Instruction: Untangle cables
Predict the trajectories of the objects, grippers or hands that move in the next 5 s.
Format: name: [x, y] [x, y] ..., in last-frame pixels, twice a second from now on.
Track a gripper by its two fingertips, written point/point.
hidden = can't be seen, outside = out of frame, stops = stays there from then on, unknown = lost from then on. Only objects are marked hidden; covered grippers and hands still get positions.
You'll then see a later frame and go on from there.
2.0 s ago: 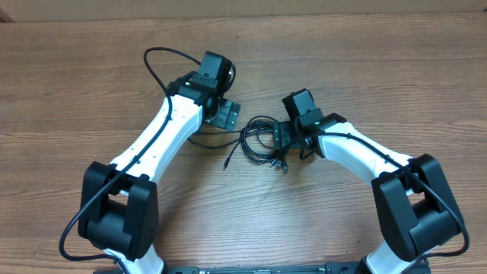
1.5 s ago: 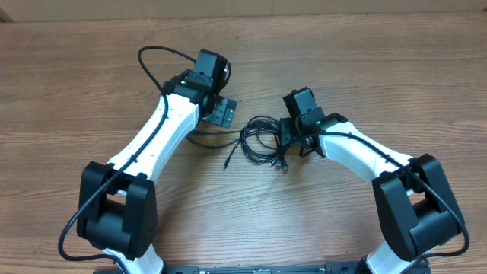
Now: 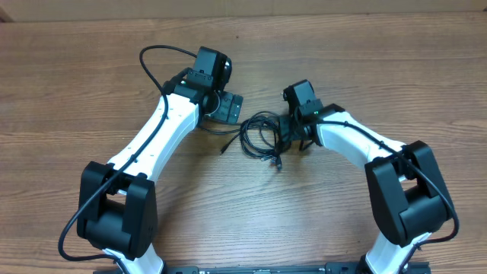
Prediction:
tangled black cable bundle: [259, 135] [265, 113] [277, 96] [291, 85] [296, 85] [299, 88] [290, 91] [288, 95] [283, 107] [277, 141] [288, 150]
robot's left gripper: [200, 100]/[234, 109] [204, 101]/[238, 110] [211, 95]/[245, 104] [222, 88]/[254, 97] [245, 88]/[273, 96] [257, 74]/[278, 83] [266, 76]/[282, 87] [276, 82]/[285, 95] [289, 94]/[291, 96] [273, 89]/[278, 91] [268, 87]/[276, 90]
robot's right gripper: [290, 128]/[290, 128] [291, 100]/[291, 100] [295, 76]/[295, 76] [304, 56]/[304, 56] [312, 39]/[312, 39] [312, 44]/[312, 44] [299, 45]/[299, 45] [289, 43]/[289, 43] [286, 42]/[286, 42] [289, 41]/[289, 41] [291, 41]/[292, 41]

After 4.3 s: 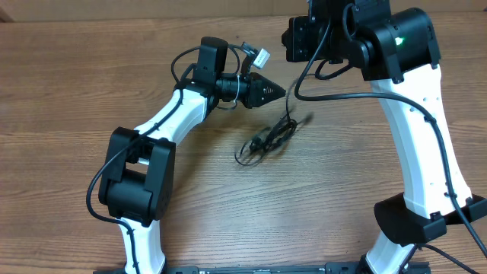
tangled black cable bundle: [272, 137] [284, 147] [288, 150] stops
robot's left gripper: [282, 91]/[284, 92] [269, 87]/[274, 89] [250, 90]/[269, 92] [190, 69]/[227, 73] [174, 68]/[214, 73] [174, 71]/[214, 76] [174, 72]/[213, 77] [174, 75]/[213, 80] stops
robot's right gripper: [286, 41]/[286, 41] [291, 41]/[291, 41] [291, 54]/[333, 50] [298, 75]/[345, 72] [300, 140]/[344, 138] [288, 164]/[325, 164] [281, 158]/[313, 167] [272, 167]/[298, 186] [272, 168]/[294, 188] [275, 167]/[288, 181] [275, 168]/[284, 180]

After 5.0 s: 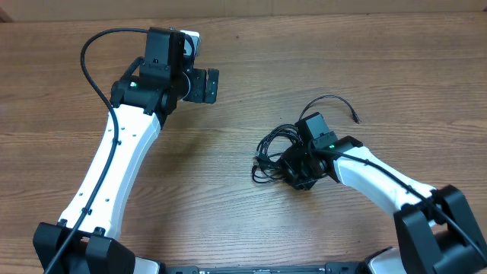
tangled black cable bundle: [288, 150] [285, 148] [281, 147] [279, 117] [297, 86] [290, 90] [282, 91] [287, 82] [298, 66] [306, 52] [299, 56]
robot's left gripper: [174, 76]/[213, 81] [174, 76]/[213, 81] [174, 76]/[213, 82] [179, 78]/[217, 85] [222, 96]/[249, 105] [251, 71]/[269, 86] [259, 80]/[272, 93] [256, 80]/[269, 92] [246, 80]/[260, 89] [248, 86]/[269, 97] [259, 74]/[284, 91]
robot's right gripper: [275, 168]/[284, 180] [276, 171]/[279, 175] [276, 170]/[276, 170] [284, 124]/[284, 124] [310, 72]/[310, 72] [300, 77]/[300, 77] [288, 75]/[288, 75] [292, 73]/[293, 73] [313, 54]/[313, 54] [318, 33]/[318, 33] [307, 38]/[307, 38]

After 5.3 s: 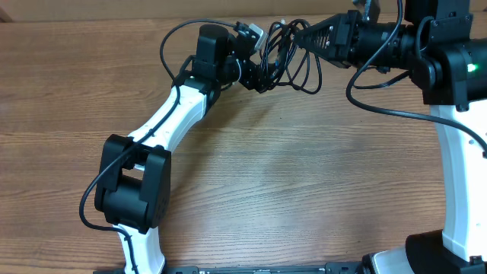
tangled black cable bundle: [288, 59] [287, 63] [290, 65] [306, 65] [311, 65] [314, 63] [314, 66] [312, 66] [313, 62] [335, 68] [342, 75]
robot's left gripper: [258, 53]/[283, 71] [275, 62]/[275, 62] [260, 81]/[261, 81] [220, 79]/[239, 85] [245, 81]/[255, 96] [272, 92]/[285, 119] [275, 84]/[286, 103] [278, 90]/[278, 91] [237, 83]/[237, 83] [191, 79]/[192, 79] [163, 78]/[163, 78]
robot's right gripper: [299, 41]/[299, 41] [295, 43]/[295, 43] [302, 39]/[302, 39] [319, 40]/[319, 40] [323, 38]/[323, 38] [327, 37]/[327, 37] [326, 42]/[326, 42] [325, 43]/[325, 43] [349, 47]/[349, 47] [404, 51]/[405, 51] [469, 65]/[469, 65]

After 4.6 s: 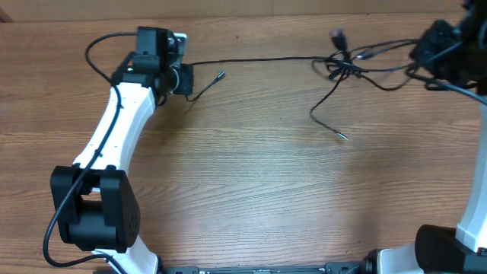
tangled black cable bundle: [342, 70] [342, 77] [373, 97] [425, 128] [411, 121] [387, 112] [367, 107] [347, 102] [332, 99] [320, 96] [311, 95]
robot's left gripper: [183, 78]/[183, 78] [158, 78]/[158, 78] [152, 78]/[152, 78] [111, 85]/[146, 74] [151, 68]/[185, 64] [218, 60]/[252, 68] [267, 52]/[292, 69] [280, 58]/[303, 78] [267, 70]/[292, 88] [255, 64]/[279, 90] [249, 70]/[273, 96]
robot's right gripper: [423, 52]/[423, 52] [473, 66]/[473, 66] outside outside outside [422, 57]/[422, 57] [379, 56]/[379, 56] [356, 51]/[356, 51] [356, 35]/[356, 35] [330, 37]/[330, 37] [326, 32]/[326, 32]

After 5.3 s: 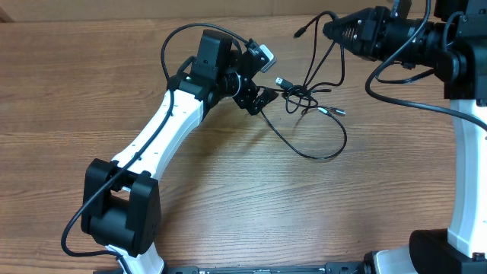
tangled black cable bundle: [310, 95] [323, 97] [321, 99] [317, 101] [313, 103] [311, 102] [317, 102] [353, 96] [376, 90] [355, 85] [334, 90]
robot's left gripper: [254, 69]/[277, 95] [257, 61]/[281, 86] [277, 61]/[295, 88] [288, 69]/[304, 97] [279, 73]/[299, 98] [285, 81]/[291, 89] [278, 72]/[298, 97] [246, 58]/[272, 77] [274, 92]/[295, 113] [292, 118]/[307, 150] [311, 134]/[320, 168]
robot's right gripper: [327, 32]/[327, 32] [351, 35]/[351, 35] [346, 40]/[346, 40] [327, 43]/[327, 43] [324, 42]/[324, 42] [324, 42]/[324, 42] [329, 41]/[329, 41] [413, 22]/[413, 22] [424, 9]/[424, 9] [395, 9]/[395, 9] [356, 14]/[356, 14]

